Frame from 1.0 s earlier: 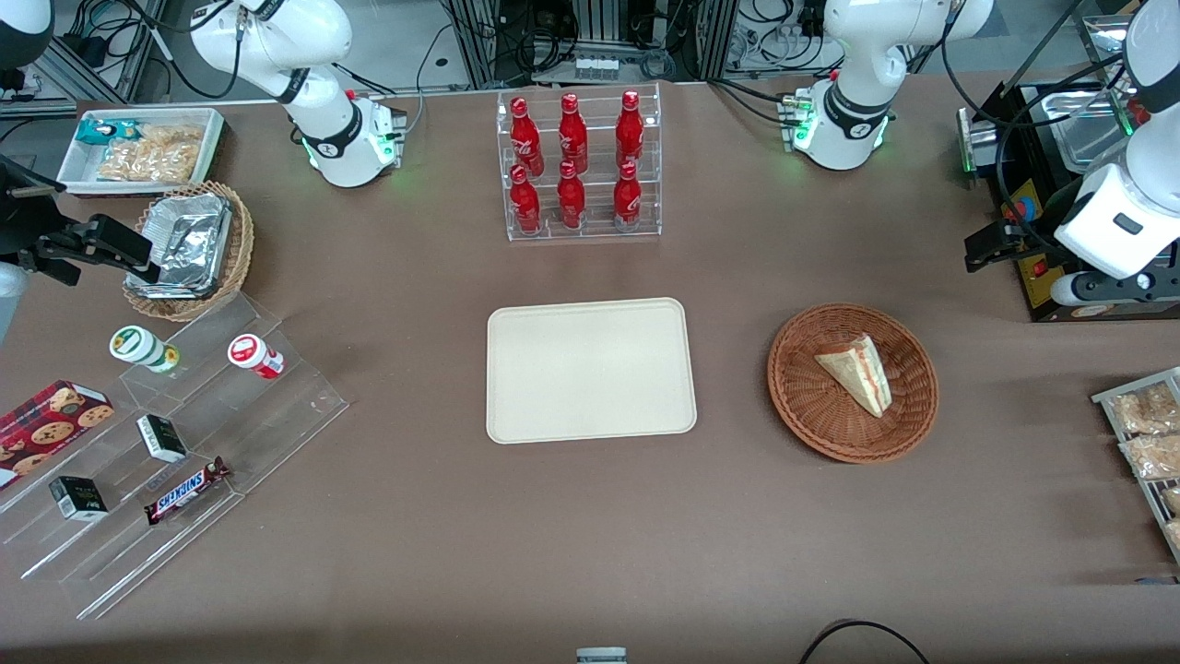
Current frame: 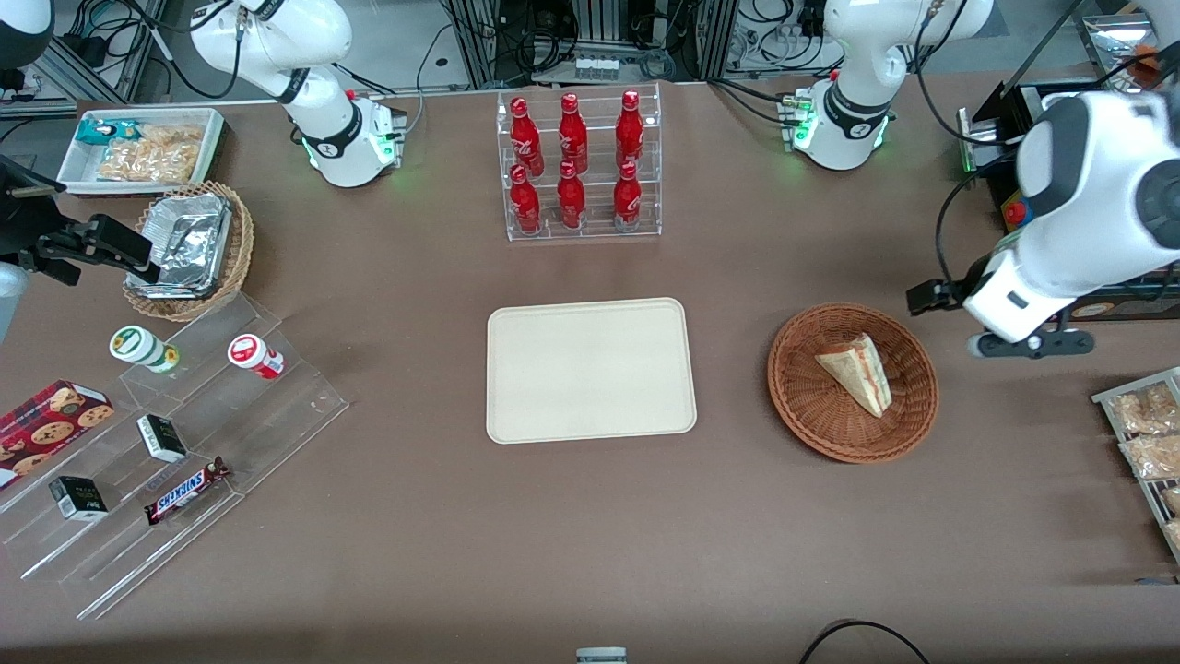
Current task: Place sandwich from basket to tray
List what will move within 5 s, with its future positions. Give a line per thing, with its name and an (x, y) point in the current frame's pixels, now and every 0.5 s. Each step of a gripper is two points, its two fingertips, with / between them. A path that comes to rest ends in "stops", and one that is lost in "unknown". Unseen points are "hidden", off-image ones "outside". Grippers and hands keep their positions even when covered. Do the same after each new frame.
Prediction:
triangular sandwich: (857, 373) (857, 373) (857, 373) (857, 373) (857, 373) (858, 372) (844, 365) (787, 360) (699, 365) (639, 365) (603, 364)
gripper: (916, 309)/(979, 306) (883, 335)/(939, 331) (860, 347)/(906, 325) (850, 366)/(884, 332) (841, 374)/(872, 340) (846, 365)/(861, 350) (854, 346)/(862, 341) (775, 332)/(783, 328) (690, 335)/(698, 333) (633, 339)/(640, 337) (597, 341)/(604, 339)

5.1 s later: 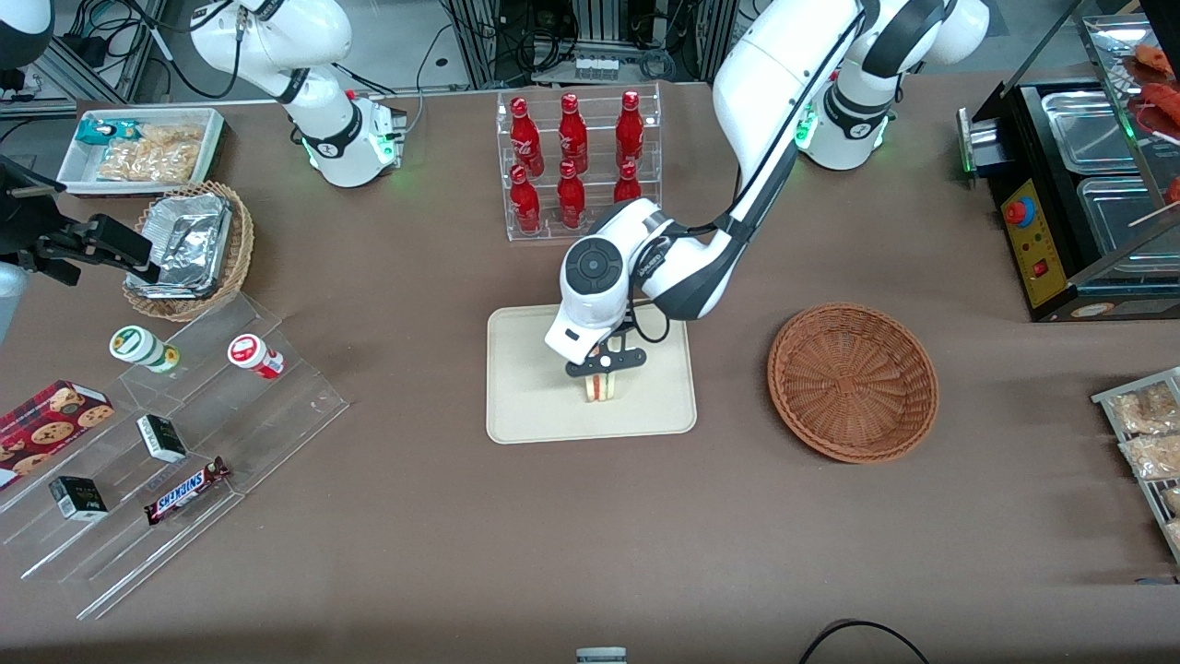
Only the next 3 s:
gripper: (594, 341)/(601, 339) (581, 344)/(608, 339) (589, 348)/(640, 338) (672, 363)/(726, 348) (767, 357)/(825, 343) (857, 326)/(919, 317) (901, 296)/(967, 291)

